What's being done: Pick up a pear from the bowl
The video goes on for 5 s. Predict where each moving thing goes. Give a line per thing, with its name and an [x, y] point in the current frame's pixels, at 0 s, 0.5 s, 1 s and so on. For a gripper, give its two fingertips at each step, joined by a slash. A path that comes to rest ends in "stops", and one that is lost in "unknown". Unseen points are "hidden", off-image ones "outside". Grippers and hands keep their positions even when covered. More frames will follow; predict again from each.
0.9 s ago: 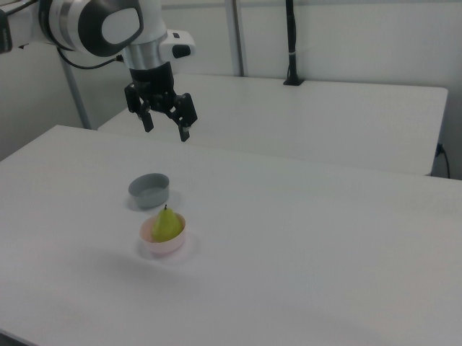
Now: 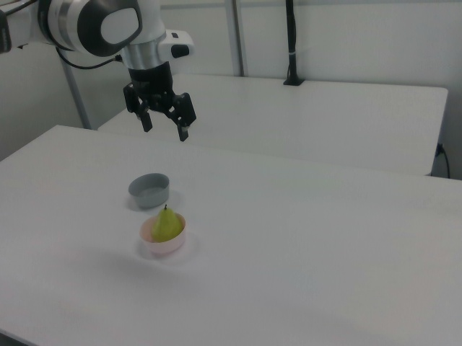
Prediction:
green pear: [167, 227] [167, 227] [167, 227] [167, 227] [167, 227] [166, 227] [166, 227] [165, 223] [165, 220] [173, 214] [194, 203]
gripper: [184, 139]/[151, 131] [186, 144]/[151, 138] [177, 171]/[141, 170] [180, 198]/[146, 197] [182, 215]/[148, 213] [180, 223]/[151, 222] [175, 222]/[155, 221] [174, 222]/[155, 221] [170, 216]/[156, 215] [172, 205]/[157, 204] [187, 187]/[172, 186]

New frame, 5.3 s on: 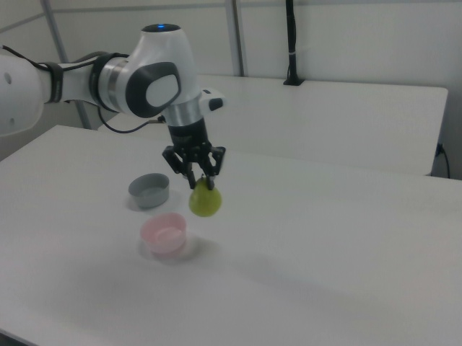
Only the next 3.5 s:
green pear: [205, 197] [247, 222] [270, 239] [279, 250] [283, 254] stops
gripper: [210, 188]/[195, 187] [254, 214]/[237, 213] [285, 238]/[268, 238] [289, 242]/[272, 242] [303, 237]/[265, 236] [277, 195]/[239, 195] [197, 151]/[163, 147] [170, 139]/[137, 132]

